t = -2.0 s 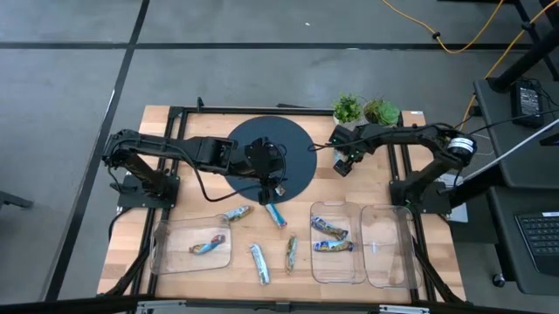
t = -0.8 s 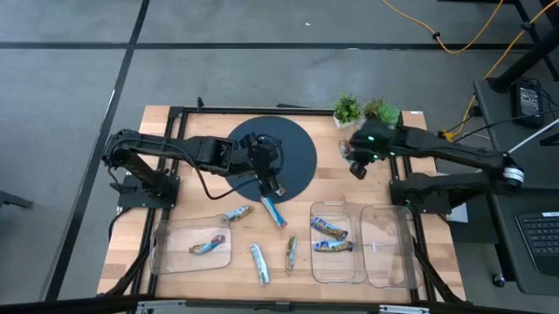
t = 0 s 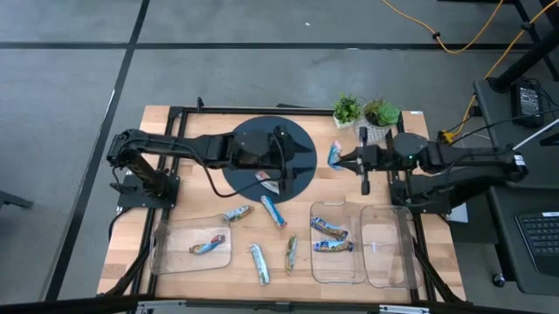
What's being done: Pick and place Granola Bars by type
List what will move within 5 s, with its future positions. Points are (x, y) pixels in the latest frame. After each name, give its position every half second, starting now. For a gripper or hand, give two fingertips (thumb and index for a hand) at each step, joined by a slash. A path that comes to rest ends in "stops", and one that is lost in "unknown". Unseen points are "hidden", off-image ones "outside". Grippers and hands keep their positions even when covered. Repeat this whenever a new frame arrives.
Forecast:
blue granola bar: (335, 155) (317, 160) (315, 161) (312, 163) (303, 170) (256, 213) (223, 230) (218, 240) (218, 247) (216, 254) (216, 256)
robot's left gripper: (313, 152)/(315, 168) (316, 144)/(319, 166) (318, 146)/(320, 163) (321, 162)/(321, 163) (308, 169)/(308, 170) (261, 217)/(260, 218) (224, 228)/(224, 228) (214, 246)/(215, 247) (212, 249)/(213, 250) (212, 247)/(214, 253) (227, 232)/(229, 241)
robot's right gripper: (332, 162)/(332, 161) (313, 165)/(313, 164) (311, 168)/(311, 167) (311, 169)/(311, 167) (331, 176)/(330, 165) (342, 171)/(341, 158) (338, 173)/(337, 160) stops

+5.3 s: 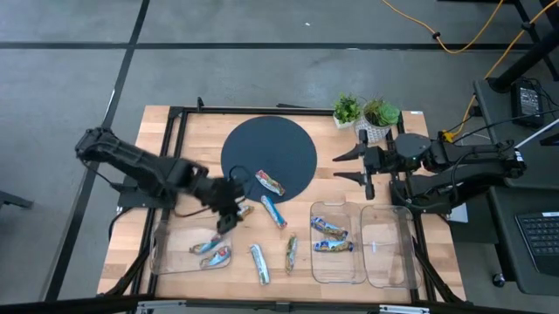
red and silver granola bar: (270, 182) (270, 182) (270, 182) (270, 183) (271, 185) (273, 186) (283, 173) (293, 160) (281, 162) (229, 193) (206, 208)
robot's left gripper: (241, 212)/(243, 221) (265, 183)/(266, 191) (266, 170)/(265, 183) (271, 171)/(268, 185) (270, 178)/(268, 188) (268, 184)/(267, 187) (280, 179)/(280, 179) (288, 159)/(288, 159) (282, 162)/(282, 162) (225, 192)/(225, 192) (199, 207)/(199, 207)
robot's right gripper: (334, 174)/(333, 161) (334, 174)/(333, 160) (337, 161)/(337, 148) (336, 157)/(337, 144) (336, 157)/(337, 144) (337, 157)/(337, 145) (337, 158)/(337, 145) (337, 152)/(339, 140) (326, 157)/(327, 145) (336, 152)/(338, 140) (343, 149)/(345, 136)

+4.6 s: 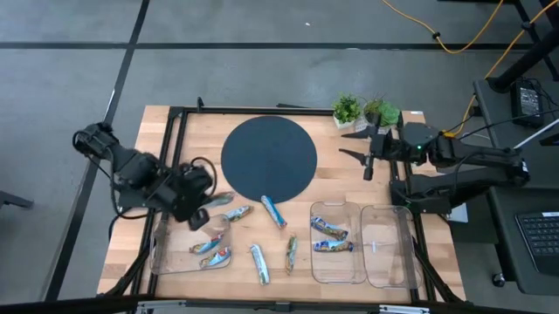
red and silver granola bar: (217, 201) (204, 209) (194, 229) (189, 241) stops
robot's left gripper: (212, 200)/(212, 200) (197, 210)/(197, 210) (189, 243)/(189, 243) (181, 244)/(181, 244) (186, 244)/(189, 246) (200, 244)/(204, 248) (241, 209)/(243, 214) (256, 196)/(257, 200) (249, 204)/(252, 215) (242, 207)/(245, 220) (243, 214)/(243, 215)

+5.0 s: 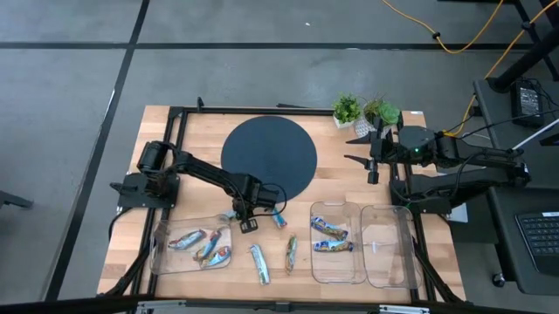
blue and gold granola bar: (238, 211) (254, 194) (271, 164) (293, 151) (307, 150) (312, 151) (316, 154) (317, 157) (325, 154) (348, 161) (374, 183)
robot's left gripper: (243, 214)/(243, 215) (266, 194)/(266, 195) (275, 153)/(276, 154) (301, 147)/(301, 148) (314, 149)/(315, 150) (319, 148)/(319, 149) (322, 152)/(322, 153) (320, 156)/(321, 162) (306, 161)/(308, 175) (299, 156)/(302, 170) (295, 152)/(298, 165)
robot's right gripper: (345, 155)/(346, 143) (345, 155)/(346, 143) (345, 155)/(346, 143) (334, 159)/(334, 145) (319, 169)/(316, 148) (311, 172)/(307, 153) (308, 163)/(307, 158) (308, 160)/(308, 159) (316, 157)/(316, 155) (345, 158)/(345, 157) (371, 192)/(371, 191)

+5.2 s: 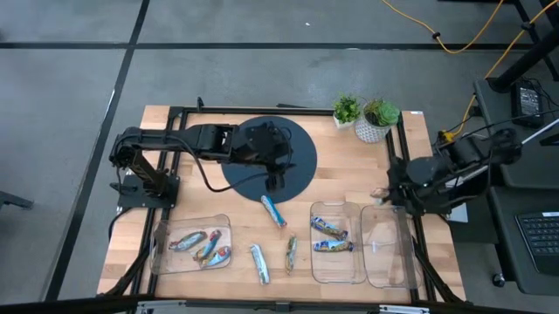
blue and gold granola bar: (383, 194) (386, 213) (384, 225) (382, 230) stops
hand on the right: outside outside outside outside outside outside outside outside outside (369, 10)/(373, 16) (303, 20)/(308, 24)
robot's left gripper: (294, 152)/(296, 165) (288, 148)/(291, 161) (290, 148)/(292, 160) (290, 150)/(292, 162) (289, 151)/(290, 163) (280, 171)/(279, 182) (270, 213)/(266, 222) (274, 210)/(269, 220) (286, 209)/(280, 223) (278, 212)/(271, 226) (276, 213)/(273, 221)
robot's right gripper: (383, 199)/(383, 198) (396, 214)/(397, 213) (393, 233)/(393, 232) (391, 236)/(391, 235) (391, 240)/(393, 233) (388, 236)/(389, 229) (374, 222)/(374, 214) (373, 213)/(373, 205) stops

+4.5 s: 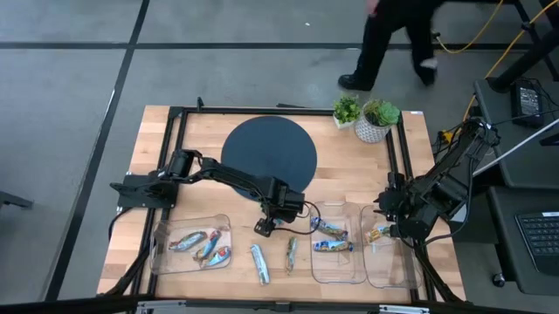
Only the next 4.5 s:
blue and red granola bar: (273, 212) hidden hidden hidden (241, 202) (217, 216) (195, 231) (193, 245) (195, 250) (196, 253)
hand on the right: (369, 10)/(373, 16) (303, 20)/(308, 24) (238, 29)/(243, 32) (155, 64)/(161, 68) (78, 106)/(85, 111) outside outside outside outside outside
robot's left gripper: (278, 212)/(271, 226) (276, 213)/(273, 221) (270, 208)/(269, 209) (279, 188)/(279, 189) (245, 204)/(245, 205) (221, 222)/(221, 222) (198, 228)/(198, 229) (192, 246)/(192, 246) (192, 256)/(193, 258) (191, 251)/(196, 259)
robot's right gripper: (375, 211)/(375, 202) (375, 211)/(375, 202) (374, 209)/(374, 201) (372, 207)/(372, 198) (368, 199)/(369, 191) (356, 190)/(357, 182) (347, 182)/(348, 174) (344, 180)/(345, 172) stops

